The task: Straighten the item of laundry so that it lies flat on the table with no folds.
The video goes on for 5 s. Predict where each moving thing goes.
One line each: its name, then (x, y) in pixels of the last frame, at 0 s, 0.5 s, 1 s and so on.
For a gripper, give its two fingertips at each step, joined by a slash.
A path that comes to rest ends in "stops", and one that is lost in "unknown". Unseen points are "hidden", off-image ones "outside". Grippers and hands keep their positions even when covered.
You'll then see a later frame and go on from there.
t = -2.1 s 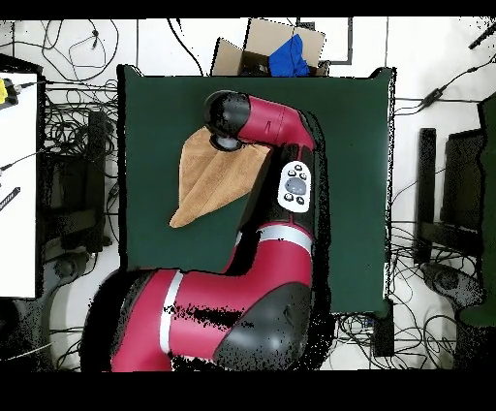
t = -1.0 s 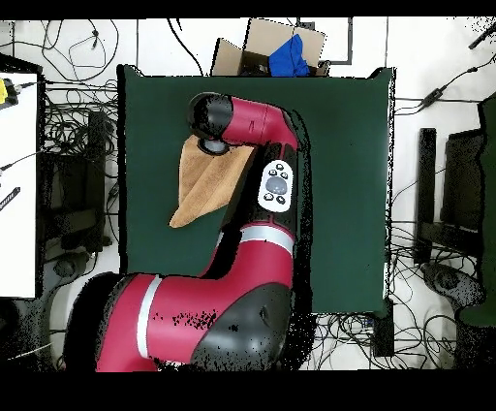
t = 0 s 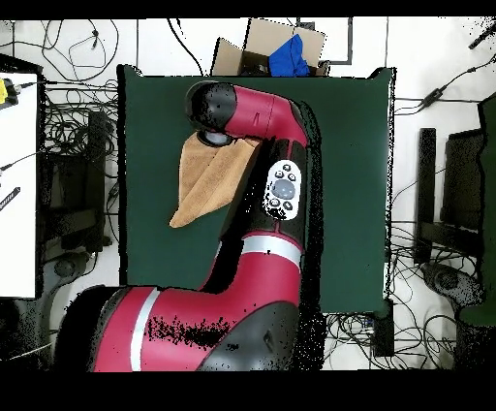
gripper: (229, 126)/(229, 126) (226, 127)/(233, 128) (222, 126)/(238, 129) (227, 128)/(242, 131) (231, 132)/(246, 136) (231, 140)/(245, 143) (232, 143)/(246, 146) (238, 144)/(239, 144) stops

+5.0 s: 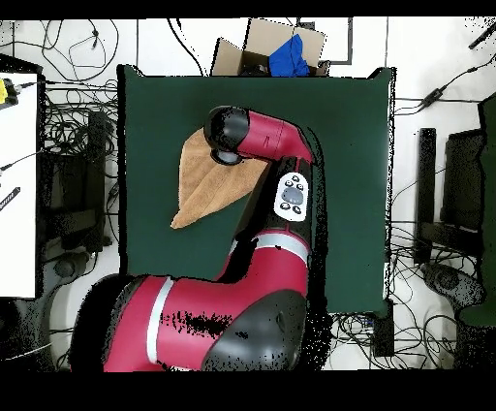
tan towel: (222, 167) (222, 168) (222, 169) (222, 170) (227, 176) (235, 184) (240, 187) stops
gripper: (238, 147)/(238, 147) (239, 150)/(239, 150) (241, 160)/(241, 160) (241, 170)/(241, 170) (240, 181)/(240, 181) (251, 198)/(251, 198) (249, 199)/(264, 206) (249, 200)/(264, 207) (250, 200)/(265, 207) (256, 189)/(271, 196) (259, 175)/(274, 181)

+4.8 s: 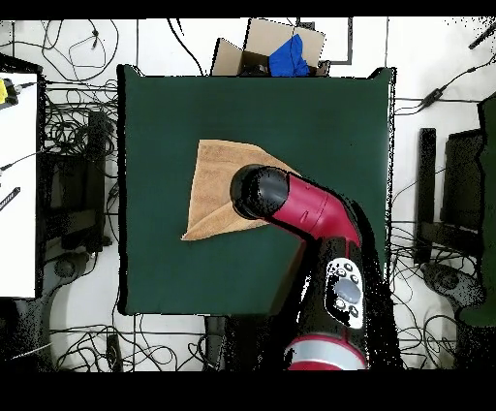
gripper: (258, 182)/(272, 188) (262, 157)/(276, 163) (255, 143)/(270, 148) (252, 141)/(266, 147) (252, 140)/(266, 145) (253, 139)/(267, 145) (259, 136)/(274, 141) (262, 135)/(276, 141) (262, 141)/(277, 147) (261, 149)/(276, 155) (264, 151)/(277, 157)

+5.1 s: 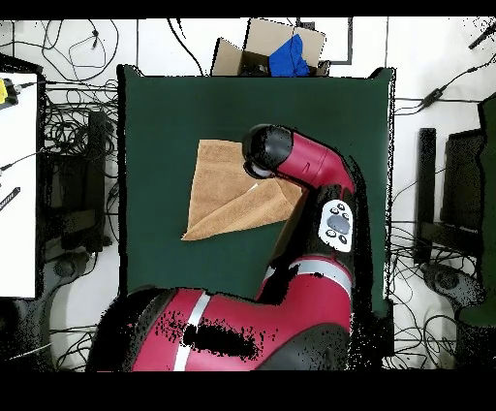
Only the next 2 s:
gripper: (264, 152)/(277, 158) (264, 160)/(277, 166) (264, 169)/(277, 175) (266, 172)/(279, 178) (267, 177)/(279, 183)

